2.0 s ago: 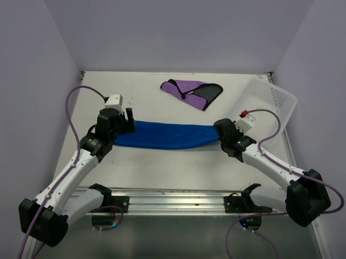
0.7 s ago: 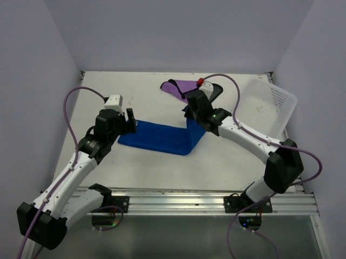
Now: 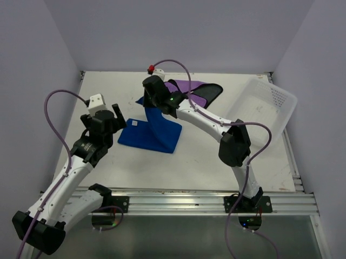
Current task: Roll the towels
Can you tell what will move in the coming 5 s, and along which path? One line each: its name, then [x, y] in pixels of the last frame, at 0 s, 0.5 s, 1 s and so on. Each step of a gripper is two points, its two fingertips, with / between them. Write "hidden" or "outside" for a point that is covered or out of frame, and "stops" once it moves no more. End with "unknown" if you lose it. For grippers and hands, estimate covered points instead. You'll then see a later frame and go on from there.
blue towel: [152, 133] [151, 134] [150, 134] [148, 135] [147, 135] [147, 135] [147, 135] [147, 135] [153, 139] [167, 146] [169, 146]
robot's left gripper: [100, 123]/[119, 116] [96, 124]/[115, 116] [94, 125]/[114, 117] [94, 125]/[114, 117] [92, 125]/[112, 117] [90, 125]/[110, 115] [97, 124]/[117, 117] [103, 123]/[123, 118] [109, 124]/[129, 120] [134, 128]/[147, 125] [146, 135]/[150, 134]
robot's right gripper: [145, 100]/[145, 100] [136, 112]/[136, 112] [130, 113]/[130, 113] [127, 119]/[127, 119] [118, 126]/[125, 126] [143, 125]/[151, 126] [168, 142]/[177, 143] [169, 146]/[175, 148] [177, 152]/[177, 152] [194, 158]/[194, 158] [195, 158]/[195, 158]

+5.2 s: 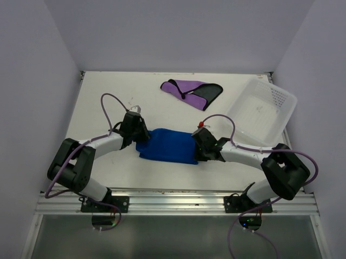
blue towel: [169, 146] [169, 146] [168, 146] [167, 145] [169, 146] [175, 148] [177, 149] [177, 149] [179, 150] stops
robot's left gripper: [147, 137]/[150, 136] [147, 136]/[147, 136] [146, 126]/[146, 126] [135, 131]/[144, 130] [133, 140]/[142, 139] [146, 141]/[149, 141] [189, 151]/[189, 151] [197, 157]/[197, 157] [198, 163]/[198, 163] stops
robot's right gripper: [195, 159]/[195, 159] [195, 159]/[195, 159] [195, 159]/[195, 159] [194, 158]/[194, 158] [195, 158]/[195, 158] [202, 158]/[202, 158] [203, 157]/[203, 157] [204, 158]/[204, 158] [203, 160]/[209, 160] [208, 167]/[214, 168] [209, 165]/[209, 165]

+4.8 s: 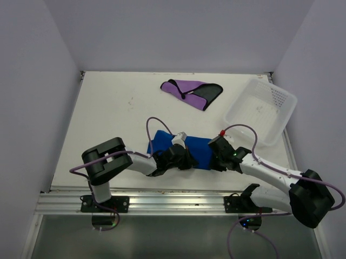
robot's left gripper: [198, 163]/[198, 163] [198, 163]/[198, 163] [198, 163]/[198, 163] [191, 157]/[191, 157] [176, 162]/[176, 162] [177, 162]/[177, 162] [185, 162]/[185, 162] [190, 154]/[190, 154] [196, 152]/[197, 151] [197, 151]/[202, 150] [196, 151]/[200, 151]
robot's right gripper: [208, 166]/[210, 167] [207, 162]/[207, 162] [198, 159]/[198, 159] [195, 160]/[195, 160] [192, 164]/[192, 164] [190, 166]/[190, 166] [188, 166]/[190, 166] [190, 165]/[193, 165] stops

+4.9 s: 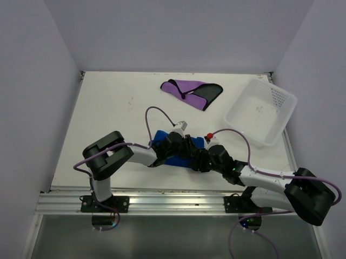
blue towel: [178, 151] [178, 152] [178, 152] [178, 152] [178, 152] [178, 152] [178, 154] [177, 157] [178, 157] stops
robot's left gripper: [196, 151]/[200, 151] [196, 151]/[198, 151] [196, 151]/[197, 151] [196, 151]/[196, 151] [196, 151]/[196, 151] [195, 151]/[195, 151] [195, 152]/[195, 152] [185, 149]/[186, 149] [183, 136]/[185, 136] [197, 143]/[197, 143] [206, 140]/[206, 140]
robot's right gripper: [188, 164]/[194, 164] [194, 164]/[201, 164] [201, 164]/[209, 165] [197, 163]/[206, 166] [196, 161]/[203, 164] [195, 162]/[198, 163] [200, 163]/[200, 163] [201, 164]/[202, 164] [202, 164]/[203, 164] stops

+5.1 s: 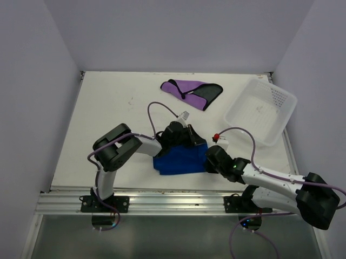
blue towel: [181, 158] [182, 159] [181, 160] [179, 162] [179, 162] [177, 161] [176, 161] stops
robot's left gripper: [205, 141]/[205, 141] [205, 144]/[205, 144] [203, 144]/[203, 144] [191, 137]/[192, 137] [190, 130]/[190, 130] [189, 131]/[190, 131] [192, 135]/[192, 135] [198, 137]/[198, 137] [201, 149]/[201, 149] [197, 151]/[197, 151] [196, 150]/[196, 150]
robot's right gripper: [205, 165]/[206, 165] [206, 166]/[207, 166] [205, 167]/[206, 167] [203, 171]/[204, 170] [201, 170]/[202, 170] [198, 171]/[198, 170] [196, 171]/[197, 171] [196, 171]/[196, 171] [195, 171]/[196, 171] [195, 171]/[196, 171] [194, 173]/[195, 171]

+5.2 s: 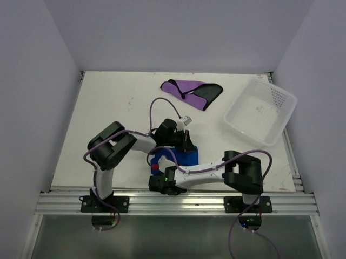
blue towel: [175, 162] [174, 163] [173, 163] [172, 163] [172, 164] [171, 165] [171, 166] [170, 167] stops
robot's left gripper: [195, 149]/[195, 149] [194, 146]/[194, 146] [192, 145]/[192, 145] [190, 145]/[190, 145] [188, 146]/[188, 146] [187, 147]/[187, 147] [186, 147]/[186, 147] [180, 142]/[180, 142] [185, 132]/[185, 132] [192, 136]/[192, 136] [193, 148]/[193, 148]
robot's right gripper: [190, 176]/[192, 172] [185, 182]/[190, 178] [188, 179]/[196, 175] [193, 164]/[202, 164] [191, 164]/[200, 165] [189, 168]/[195, 169] [190, 170]/[193, 170] stops

